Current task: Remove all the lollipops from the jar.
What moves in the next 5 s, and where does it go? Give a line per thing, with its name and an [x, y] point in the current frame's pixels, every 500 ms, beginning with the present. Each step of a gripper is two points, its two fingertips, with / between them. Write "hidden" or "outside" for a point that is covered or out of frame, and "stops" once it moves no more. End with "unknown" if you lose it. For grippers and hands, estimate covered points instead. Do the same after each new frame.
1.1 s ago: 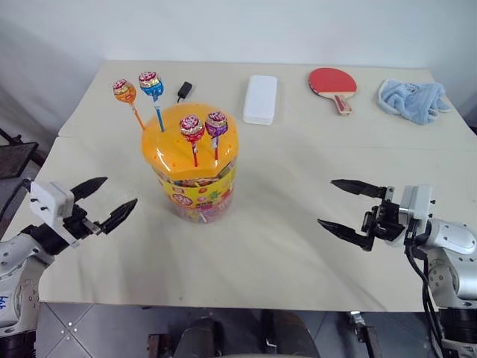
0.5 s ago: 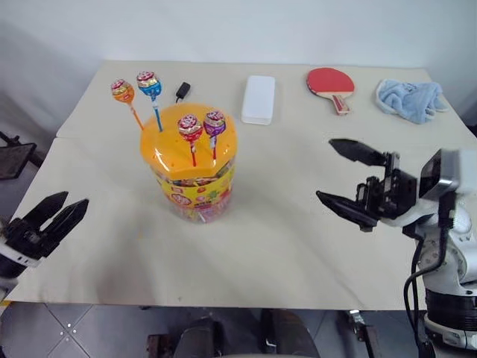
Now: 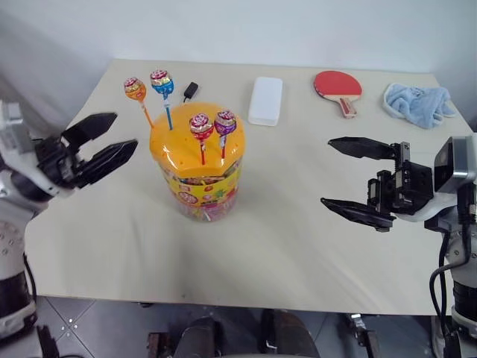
orange lollipop: [139, 99] [116, 127] [90, 161] [85, 207] [121, 209] [142, 210] [141, 209] [140, 209] [134, 211] stops
blue lollipop: [165, 94] [162, 94] [163, 93] [168, 93] [169, 93] [167, 92] [150, 68] [132, 44] [59, 111] [76, 222] [97, 211]
purple lollipop: [224, 131] [223, 130] [224, 130] [228, 130] [229, 129] [227, 129] [225, 129] [223, 129] [213, 130] [221, 131] [218, 131]
red lollipop: [202, 134] [200, 135] [201, 134] [205, 134] [206, 134] [204, 134] [202, 134] [199, 133] [192, 135] stops
left gripper: [118, 113]/[138, 140] [113, 130]/[127, 149] [94, 167]/[101, 176] [92, 216]/[92, 218] [82, 164]/[91, 180] [108, 110]/[121, 145] [126, 87]/[135, 108] [144, 64]/[148, 71] [77, 128]/[79, 131] [80, 232]/[83, 235] [86, 214]/[100, 222]
right gripper: [327, 142]/[320, 199] [326, 138]/[317, 195] [326, 133]/[315, 191] [314, 140]/[307, 199] [330, 144]/[320, 197] [347, 139]/[332, 189] [345, 130]/[329, 181] [343, 120]/[325, 172] [328, 130]/[314, 181] [306, 153]/[299, 202] [314, 159]/[308, 205]

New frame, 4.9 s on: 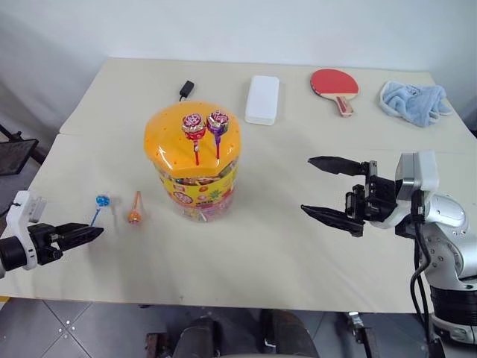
blue lollipop: [98, 210] [94, 213] [86, 216] [83, 216] [84, 217] [84, 217] [84, 217] [90, 214] [83, 218] [83, 218] [88, 215]
purple lollipop: [218, 131] [218, 131] [212, 131] [207, 130] [266, 153] [324, 176] [370, 195] hidden [371, 196] [371, 196] [375, 198]
red lollipop: [195, 135] [195, 135] [189, 136] [186, 136] [185, 137] [184, 137] [183, 137] [193, 137] [180, 136] [180, 145] [322, 72]
left gripper: [91, 225]/[104, 229] [65, 168]/[83, 192] [87, 163]/[99, 200] [92, 171]/[104, 206] [108, 179]/[118, 217] [124, 188]/[133, 227] [135, 193]/[142, 233] [109, 180]/[119, 216] [104, 189]/[118, 226] [101, 192]/[117, 226] [124, 180]/[137, 223]
right gripper: [307, 160]/[300, 207] [344, 155]/[336, 200] [218, 135]/[212, 185] [204, 144]/[200, 155] [268, 164]/[261, 174] [331, 184]/[322, 193] [382, 193]/[366, 205] [262, 150]/[257, 193] [192, 138]/[190, 192] [173, 150]/[171, 156] [305, 88]/[303, 93]

